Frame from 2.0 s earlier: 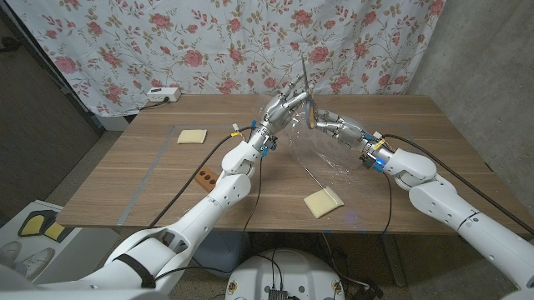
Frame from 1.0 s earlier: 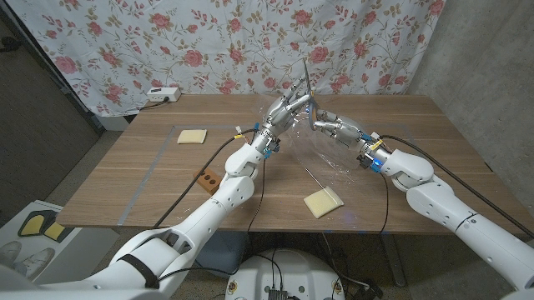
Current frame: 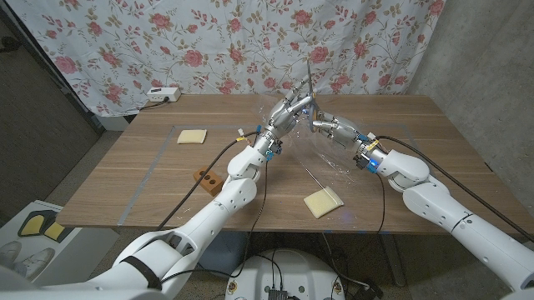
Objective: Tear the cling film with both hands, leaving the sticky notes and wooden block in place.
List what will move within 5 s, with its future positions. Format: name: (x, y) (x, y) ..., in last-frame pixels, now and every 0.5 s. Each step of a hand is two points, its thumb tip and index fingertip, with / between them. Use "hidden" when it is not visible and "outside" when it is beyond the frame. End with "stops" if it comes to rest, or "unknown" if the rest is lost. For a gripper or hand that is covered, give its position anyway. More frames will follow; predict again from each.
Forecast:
right robot hand: (306, 111)/(306, 122) (305, 112)/(306, 122) (304, 114)/(305, 122) (303, 115)/(305, 122) (302, 116)/(304, 123) (301, 117)/(303, 123) (301, 117)/(303, 124) (300, 119)/(302, 125) (300, 120)/(300, 126) (299, 121)/(299, 127) (298, 123)/(296, 129)

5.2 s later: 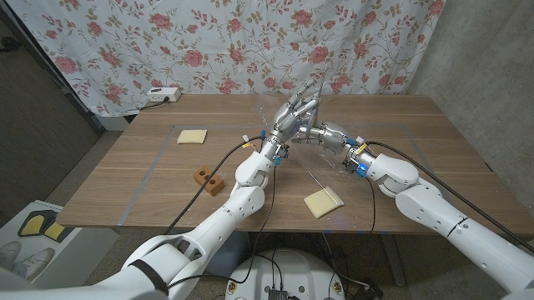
left robot hand: (318, 101)/(315, 81) (317, 101)/(313, 81) (315, 101)/(311, 81) (313, 102)/(310, 81) (312, 103)/(309, 82) (310, 103)/(306, 83) (307, 102)/(304, 83) (305, 100)/(302, 83) (304, 98)/(300, 84) (290, 94)/(283, 84) (279, 93)/(275, 82)

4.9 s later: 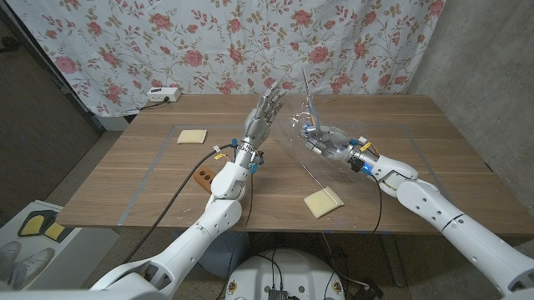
grey and orange scissors: (312, 111) (314, 109) (316, 107) (321, 107) (321, 107) (323, 106) (330, 104) (334, 106) (333, 108) (329, 108) (326, 110)
left robot hand: (281, 93)/(277, 83) (272, 90)/(267, 79) (258, 88)/(253, 77) (235, 84)/(232, 72) (223, 87)/(221, 75) (222, 91)/(221, 79) (225, 92)/(224, 79) (232, 92)/(231, 80) (246, 94)/(239, 82) (256, 103)/(249, 86) (264, 112)/(259, 93)
right robot hand: (306, 127)/(301, 133) (309, 123)/(302, 131) (311, 122)/(304, 130) (316, 122)/(307, 131) (321, 118)/(310, 131) (328, 109)/(312, 128) (336, 98)/(312, 123) (339, 93)/(311, 125) (338, 93)/(310, 128) (333, 94)/(308, 132) (328, 96)/(306, 136)

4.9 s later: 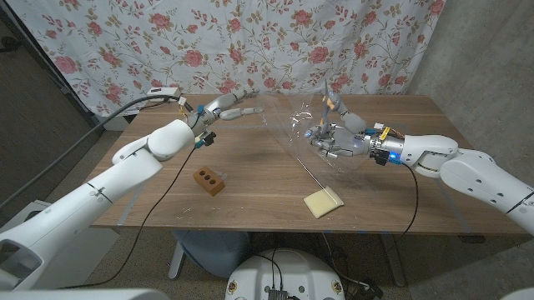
grey and orange scissors: (326, 109) (324, 112) (322, 114) stops
left robot hand: (263, 109)/(258, 92) (269, 122)/(265, 100) (270, 127)/(272, 105) (271, 130)/(274, 106) (271, 133)/(276, 106) (271, 133)/(277, 106) (271, 135)/(279, 107) (272, 136)/(282, 110) (276, 139)/(285, 113) (280, 143)/(286, 119) (282, 145)/(287, 128)
right robot hand: (329, 95)/(306, 135) (326, 98)/(304, 139) (325, 101)/(303, 142) (323, 103)/(302, 144) (320, 104)/(301, 145) stops

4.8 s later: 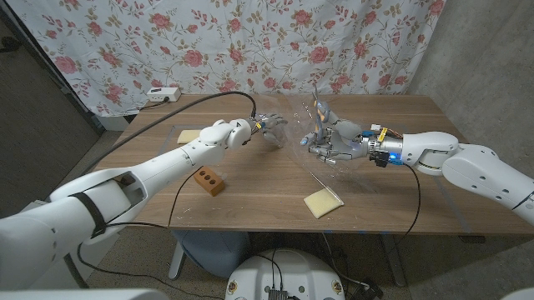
grey and orange scissors: (319, 116) (318, 116) (318, 116) (318, 117) (315, 126) (309, 132) (305, 137) (302, 140) (299, 141) (297, 142) (295, 142)
clear cling film: (318, 143) (315, 142) (311, 140) (311, 137) (314, 135) (316, 134) (318, 131) (319, 128) (320, 126) stops
left robot hand: (282, 146)/(287, 122) (282, 144)/(288, 136) (279, 140)/(283, 134) (278, 135)/(280, 129) (278, 129)/(279, 123) (278, 127)/(280, 120) (280, 125)/(281, 118) stops
right robot hand: (319, 103)/(302, 142) (318, 103)/(301, 142) (318, 103)/(301, 142) (318, 105)/(301, 144) (314, 113)/(299, 152) (309, 121)/(295, 159) (305, 125)/(291, 166) (302, 126)/(288, 170) (299, 126)/(285, 171) (296, 128)/(284, 172) (293, 129)/(283, 173)

